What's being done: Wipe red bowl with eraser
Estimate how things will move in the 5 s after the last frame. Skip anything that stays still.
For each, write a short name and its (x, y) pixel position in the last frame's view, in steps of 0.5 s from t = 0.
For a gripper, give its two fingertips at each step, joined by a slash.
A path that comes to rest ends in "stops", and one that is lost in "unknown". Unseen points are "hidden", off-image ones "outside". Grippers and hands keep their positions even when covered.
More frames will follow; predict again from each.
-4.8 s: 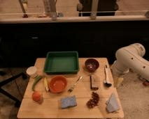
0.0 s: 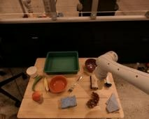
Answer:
robot's right gripper: (99, 88)/(93, 74) (97, 88)/(91, 74) (96, 89)/(91, 75) (94, 89)/(93, 75) (91, 87)/(96, 74) (91, 86)/(99, 76) (91, 86)/(100, 77) (90, 86)/(100, 78) (89, 86)/(99, 78) stops

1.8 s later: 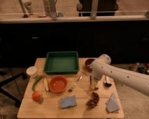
robot's right gripper: (92, 88)/(95, 74) (91, 87)/(98, 75) (90, 86)/(100, 76) (90, 86)/(100, 77) (90, 86)/(99, 78) (89, 86)/(99, 78) stops

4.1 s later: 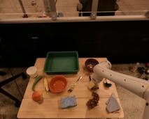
robot's right gripper: (89, 87)/(98, 79) (89, 87)/(98, 79) (89, 88)/(98, 79) (89, 88)/(97, 79) (89, 88)/(97, 79) (89, 88)/(97, 79) (89, 88)/(97, 79) (89, 87)/(98, 78) (89, 87)/(98, 78) (92, 85)/(95, 81) (94, 83)/(94, 82)

